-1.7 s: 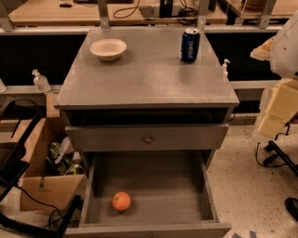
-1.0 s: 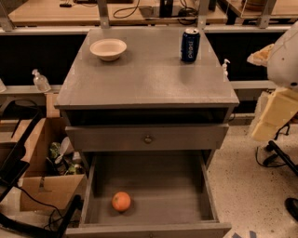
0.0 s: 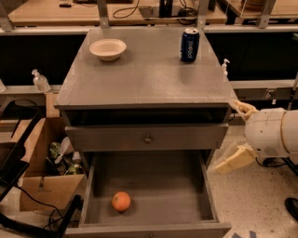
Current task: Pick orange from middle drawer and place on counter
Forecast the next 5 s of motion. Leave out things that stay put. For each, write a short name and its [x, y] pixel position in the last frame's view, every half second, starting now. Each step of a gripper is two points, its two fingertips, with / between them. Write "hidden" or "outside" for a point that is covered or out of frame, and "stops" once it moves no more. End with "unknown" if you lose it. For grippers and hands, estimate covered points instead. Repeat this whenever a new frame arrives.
robot gripper: [212, 170]/[230, 100] [200, 169]/[221, 102] [179, 173]/[201, 115] [160, 187]/[179, 134] [155, 191]/[172, 141] [143, 199]/[160, 150] [130, 210]/[145, 162] [118, 217]/[132, 171] [110, 216]/[124, 171] [112, 214]/[123, 177] [115, 212]/[123, 184]

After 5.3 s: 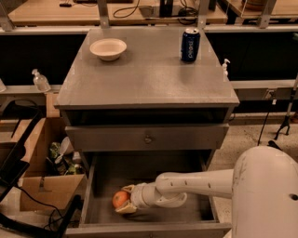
orange: [122, 200] [121, 201] [117, 198] [118, 191] [130, 162] [135, 125] [129, 84] [120, 72] [119, 67] [124, 63] [131, 65]
robot gripper: [116, 211]/[122, 189] [115, 211]/[121, 189] [112, 209]/[117, 186] [113, 203]/[117, 177] [122, 175]/[129, 148] [125, 136]/[137, 111] [116, 93]/[135, 73] [107, 79]/[128, 61] [105, 74]/[126, 57] [111, 68]/[130, 53] [119, 70]/[137, 57]

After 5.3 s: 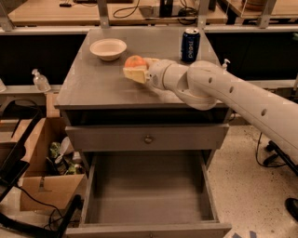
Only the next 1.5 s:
robot gripper: [124, 71]/[142, 59] [123, 75]/[141, 64] [122, 76]/[140, 66] [117, 83]/[151, 65]

